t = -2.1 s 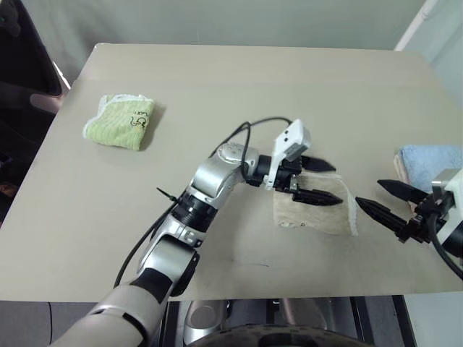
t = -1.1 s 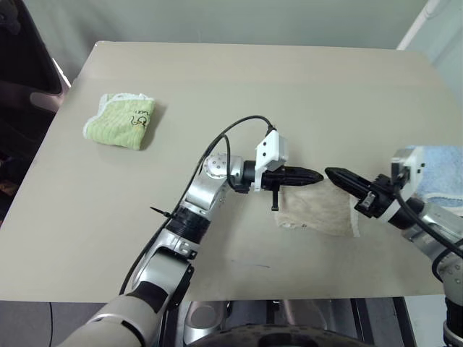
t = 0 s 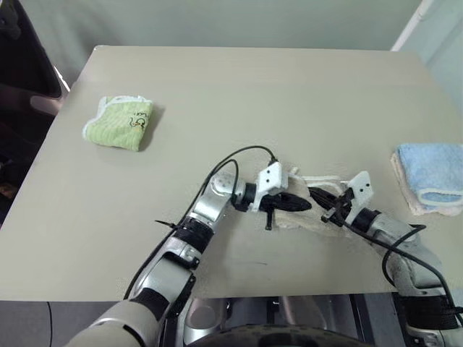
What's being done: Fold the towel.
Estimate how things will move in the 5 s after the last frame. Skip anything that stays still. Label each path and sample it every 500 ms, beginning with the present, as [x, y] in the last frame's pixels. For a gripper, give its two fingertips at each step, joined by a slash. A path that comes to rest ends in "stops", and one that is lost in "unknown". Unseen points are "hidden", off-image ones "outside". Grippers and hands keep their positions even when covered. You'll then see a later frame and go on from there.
beige towel: [313, 205] [312, 204] [313, 204] [319, 206] [330, 210] [339, 214] [341, 216] [338, 212] [315, 178] [261, 97] [189, 37]
left gripper: [310, 205]/[312, 207] [298, 196]/[299, 203] [288, 201]/[289, 205] [294, 203]/[297, 204] [313, 204]/[320, 203] [326, 211]/[334, 211] [327, 220]/[332, 221] [318, 215]/[321, 217] [300, 181]/[303, 181] [257, 98]/[261, 97] [187, 35]/[190, 32]
right gripper: [308, 187]/[310, 192] [321, 181]/[314, 192] [337, 176]/[321, 198] [349, 176]/[328, 201] [357, 173]/[333, 198] [363, 170]/[337, 194] [371, 168]/[344, 191] [377, 168]/[349, 189] [383, 163]/[352, 184] [373, 154]/[343, 174] [363, 148]/[336, 169]

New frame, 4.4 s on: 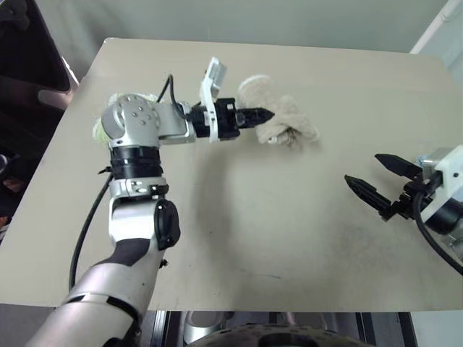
beige towel: [275, 114] [204, 30] [131, 62] [101, 57] [93, 57] [106, 74] [94, 65] [82, 63] [89, 77] [96, 91] [102, 103]
left gripper: [271, 116]/[275, 114] [200, 29]/[204, 26] [133, 61]/[136, 58] [103, 53]/[106, 51] [95, 56]/[98, 53] [109, 76]/[111, 73] [97, 65]/[99, 62] [88, 64]/[90, 61] [94, 82]/[96, 78] [100, 99]/[103, 94] [106, 117]/[112, 114]
right gripper: [375, 155]/[344, 176] [365, 149]/[337, 169] [356, 146]/[330, 168] [345, 148]/[321, 171] [342, 149]/[320, 172] [342, 150]/[320, 173] [341, 152]/[319, 175] [341, 154]/[319, 177] stops

